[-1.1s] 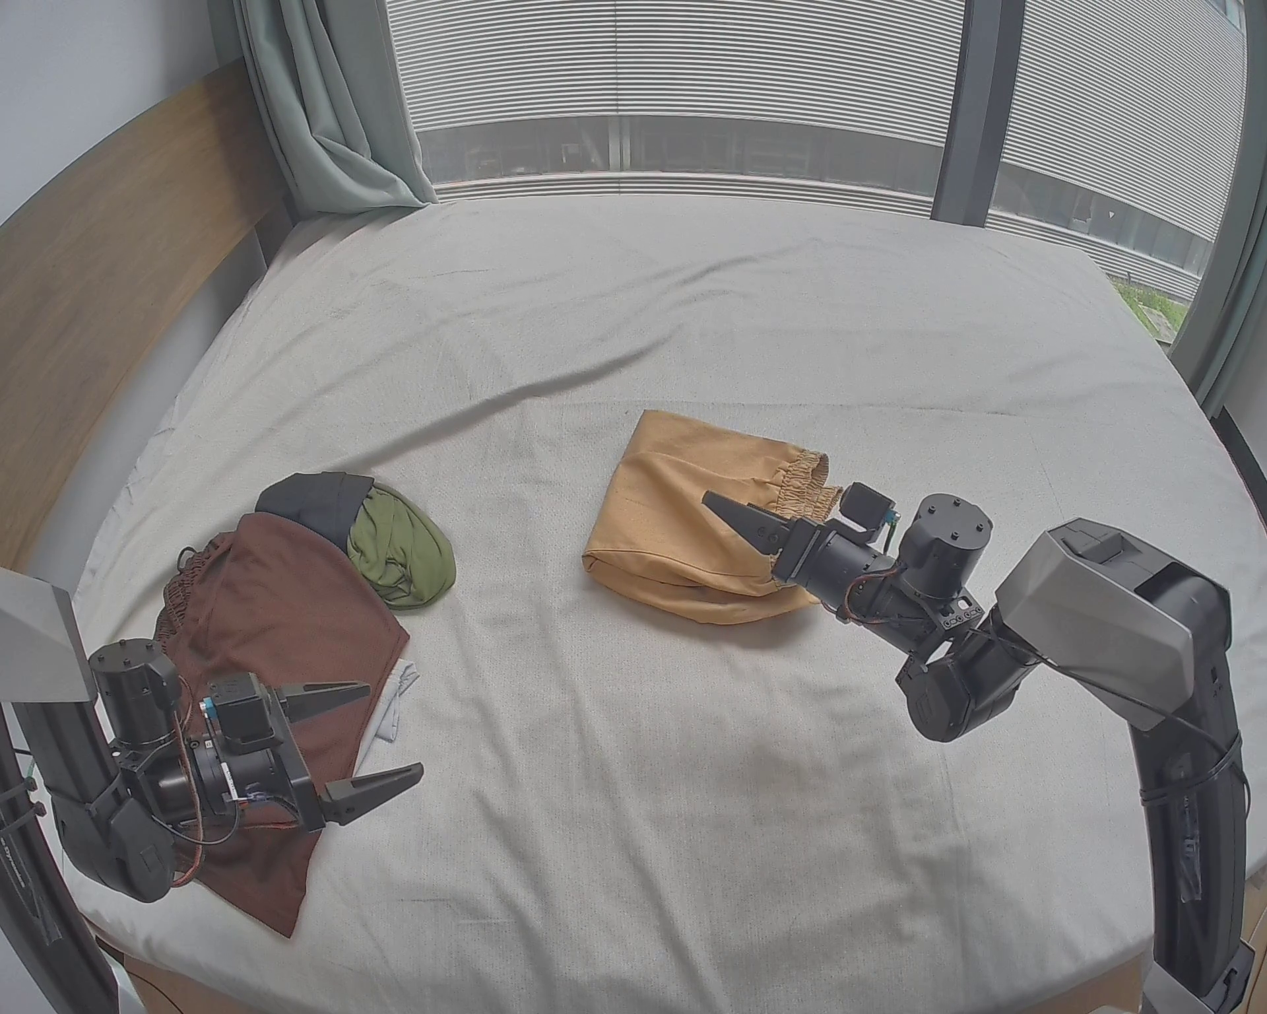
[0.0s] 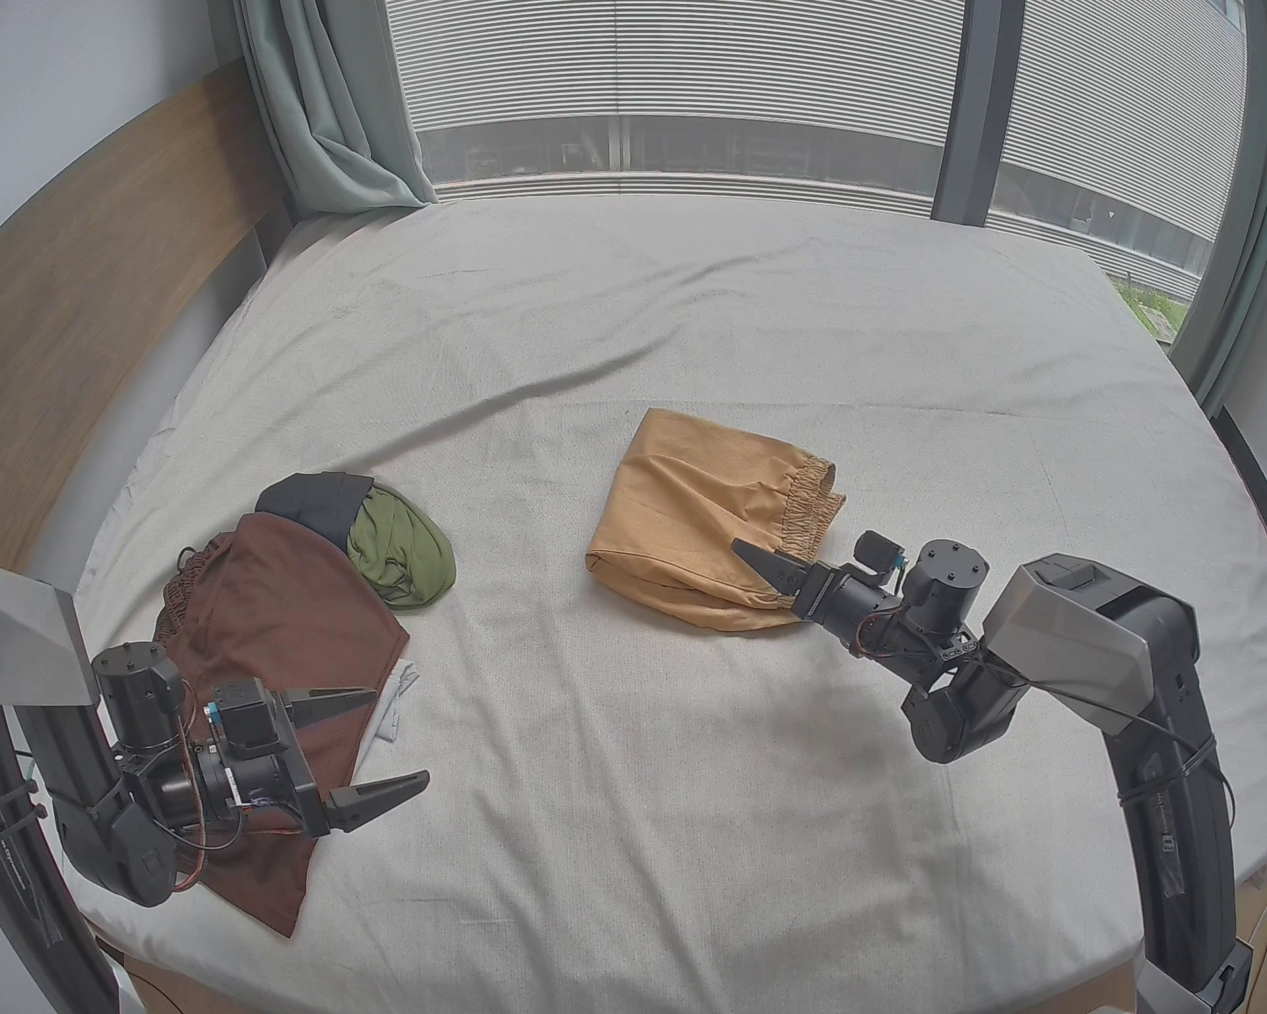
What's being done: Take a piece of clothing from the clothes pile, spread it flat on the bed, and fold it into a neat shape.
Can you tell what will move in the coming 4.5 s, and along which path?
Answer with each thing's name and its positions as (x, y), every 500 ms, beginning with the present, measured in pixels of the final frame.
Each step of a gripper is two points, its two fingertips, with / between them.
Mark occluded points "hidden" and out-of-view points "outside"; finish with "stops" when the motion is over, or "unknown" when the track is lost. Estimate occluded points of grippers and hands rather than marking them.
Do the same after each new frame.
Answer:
robot's left gripper: (376, 698)/(424, 777) (387, 705)/(435, 793) (409, 733)/(455, 844) (456, 756)/(498, 925) (364, 746)/(429, 941) (214, 805)/(303, 964) (162, 892)/outside (89, 846)/(193, 942) (55, 848)/(145, 898) (56, 850)/(146, 899)
robot's right gripper: (738, 541)/(776, 552) (757, 572)/(814, 552) (835, 612)/(899, 568) (968, 657)/(1021, 589) (1103, 779)/(1146, 677) (1183, 854)/(1236, 746) (1188, 850)/(1252, 781) (1190, 845)/(1255, 789) (1188, 851)/(1256, 800) (1190, 852)/(1257, 803)

